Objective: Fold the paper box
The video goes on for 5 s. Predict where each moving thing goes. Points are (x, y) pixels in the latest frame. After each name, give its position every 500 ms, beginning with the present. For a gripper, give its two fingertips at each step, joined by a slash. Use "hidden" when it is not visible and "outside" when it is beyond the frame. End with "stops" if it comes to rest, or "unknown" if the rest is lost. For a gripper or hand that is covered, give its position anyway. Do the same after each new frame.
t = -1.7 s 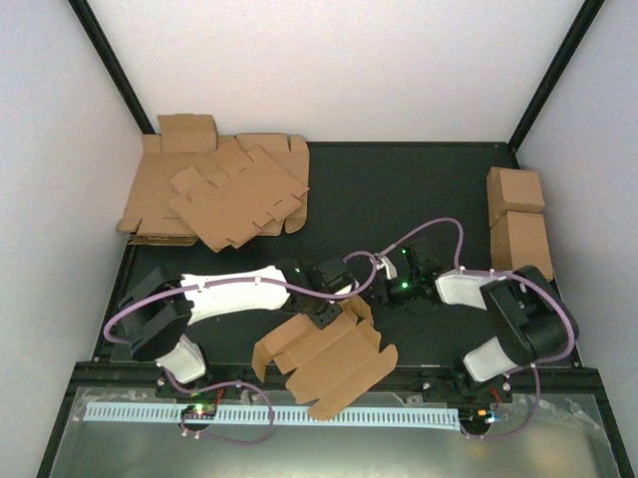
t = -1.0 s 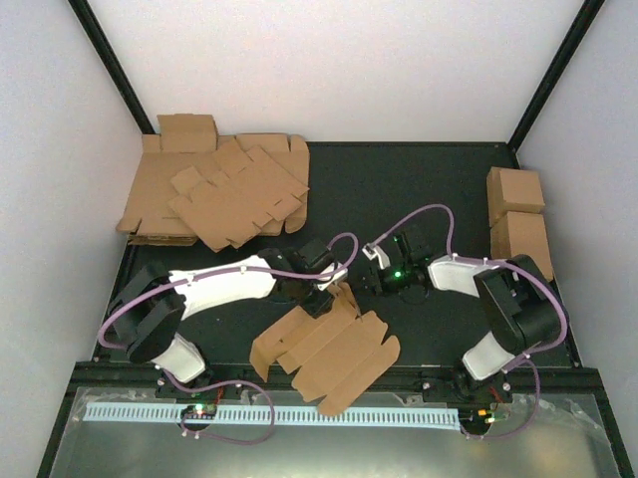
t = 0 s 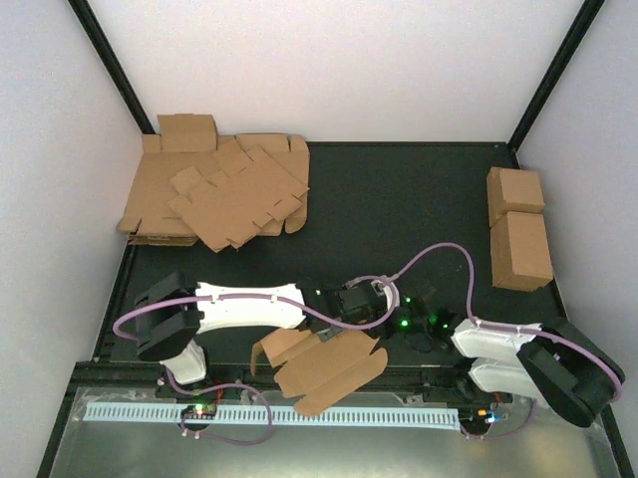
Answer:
brown cardboard box blank: (323, 361) (322, 359) (321, 358) (324, 359) (327, 359) (328, 353) (329, 350) (328, 349) (329, 339) (335, 309) (346, 286)
robot's left gripper: (321, 305)/(330, 320) (322, 307)/(331, 321) (318, 308)/(327, 324) (319, 313)/(331, 337) (317, 310)/(329, 331) (314, 306)/(330, 322) (314, 305)/(326, 317) (313, 307)/(326, 319) (310, 293)/(336, 315) (277, 242)/(311, 262) (246, 255)/(283, 265)
robot's right gripper: (350, 321)/(361, 315) (344, 322)/(355, 310) (340, 321)/(350, 309) (336, 315)/(346, 302) (333, 307)/(340, 299) (336, 295)/(342, 290) (334, 301)/(344, 293) (337, 297)/(340, 294) (344, 291)/(346, 290) (364, 272)/(366, 272) (387, 255)/(389, 256)

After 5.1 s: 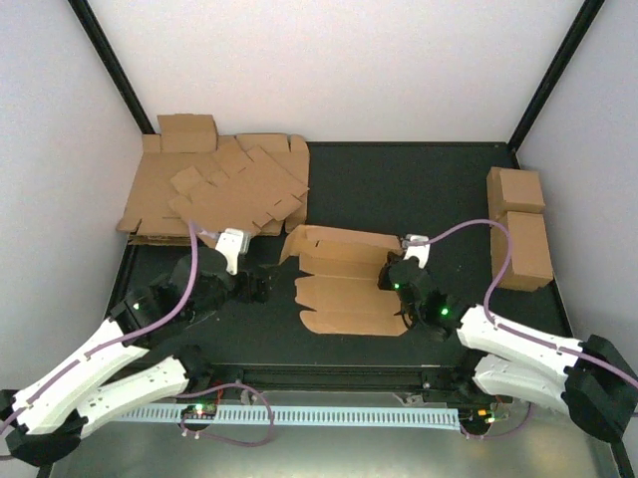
brown cardboard box blank: (349, 280) (354, 270) (351, 270) (346, 271) (339, 275) (330, 283) (323, 278) stops
robot's left gripper: (244, 260)/(281, 268) (277, 282)/(302, 281) (287, 274)/(304, 267) (304, 286)/(313, 280) (304, 291)/(304, 291) (294, 299)/(294, 298) (291, 294)/(291, 294) stops
robot's right gripper: (390, 254)/(392, 254) (398, 252)/(400, 252) (395, 247)/(397, 248) (389, 242)/(391, 242) (381, 247)/(383, 247) (365, 254)/(375, 255) (356, 259)/(381, 262) (353, 262)/(371, 265) (347, 256)/(357, 260) stops

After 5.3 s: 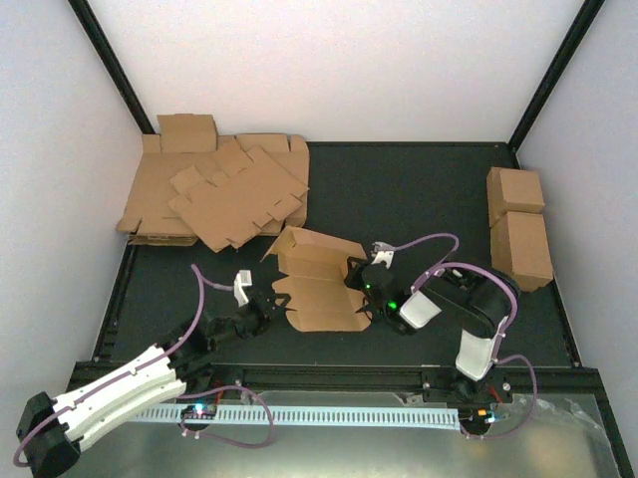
brown cardboard box blank: (321, 279) (320, 281) (307, 268) (304, 278) (305, 295) (310, 297) (314, 290) (315, 288) (314, 288) (311, 288) (288, 291)
robot's left gripper: (289, 298)/(289, 298) (289, 298)/(289, 298) (278, 286)/(278, 286) (270, 274)/(271, 274) (274, 294)/(275, 294) (284, 282)/(285, 282) (294, 277)/(295, 277) (297, 275)/(300, 277) (290, 268)/(310, 278) (287, 254)/(302, 260) (284, 248)/(297, 249)
robot's right gripper: (349, 259)/(351, 260) (339, 259)/(359, 265) (345, 279)/(369, 278) (352, 275)/(377, 264) (351, 263)/(377, 244) (337, 263)/(361, 241) (340, 264)/(364, 244) (349, 282)/(372, 263) (349, 276)/(372, 259) (344, 270)/(367, 254) (338, 270)/(361, 253)

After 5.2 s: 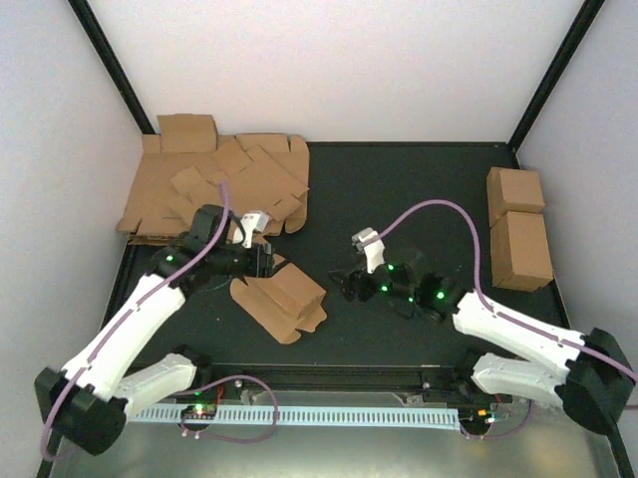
brown cardboard box blank: (279, 293) (277, 288) (274, 290) (272, 291) (278, 282) (294, 261) (309, 257) (309, 266) (307, 276) (302, 284) (296, 293)
robot's left gripper: (272, 257)/(289, 259) (231, 287)/(261, 277) (203, 292)/(231, 271) (196, 289)/(225, 268) (193, 281)/(224, 262) (192, 245)/(227, 233) (205, 221)/(240, 212) (269, 228)/(282, 219) (289, 239)/(293, 232) (293, 245)/(296, 240) (293, 252)/(295, 250)
robot's right gripper: (329, 275)/(353, 258) (292, 286)/(318, 259) (277, 305)/(300, 273) (284, 302)/(302, 273) (295, 287)/(308, 270) (332, 265)/(350, 253) (351, 269)/(366, 257) (354, 282)/(367, 268) (347, 289)/(359, 274) (341, 292)/(353, 275) (332, 297)/(345, 278)

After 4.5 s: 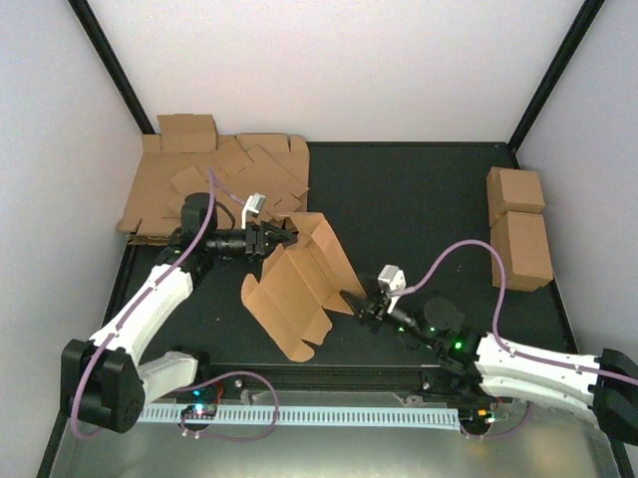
brown cardboard box blank: (302, 284) (296, 293) (298, 297) (299, 300) (300, 302) (303, 303) stops
robot's left gripper: (293, 245)/(296, 240) (293, 252)/(295, 250) (293, 259)/(296, 257) (295, 263)/(299, 263) (297, 265)/(302, 265) (301, 268)/(306, 269) stops
robot's right gripper: (341, 292)/(353, 275) (332, 296)/(345, 278) (320, 310)/(337, 286) (318, 312)/(341, 283) (326, 310)/(349, 282) (329, 313)/(352, 285) (337, 313)/(361, 286) (344, 314)/(369, 287) (346, 310)/(372, 283) (349, 309)/(375, 282) (336, 291)/(364, 266)

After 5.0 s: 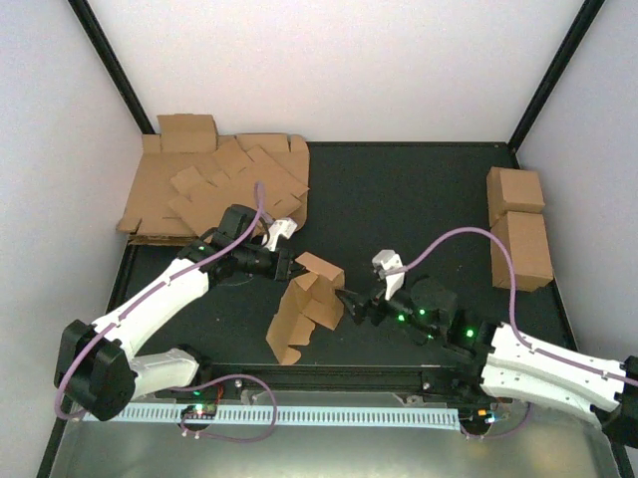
robot's left gripper: (304, 268)/(309, 269) (304, 268)/(310, 270) (300, 267)/(308, 269) (285, 256)/(299, 260) (297, 255)/(311, 258) (299, 265)/(310, 267) stops
robot's right gripper: (337, 291)/(364, 266) (331, 289)/(357, 269) (331, 290)/(354, 271) (330, 291)/(354, 272) (329, 292)/(354, 272) (330, 295)/(357, 272) (334, 297)/(362, 271) (339, 304)/(365, 276) (348, 310)/(373, 283) (348, 289)/(377, 260) (319, 282)/(348, 252)

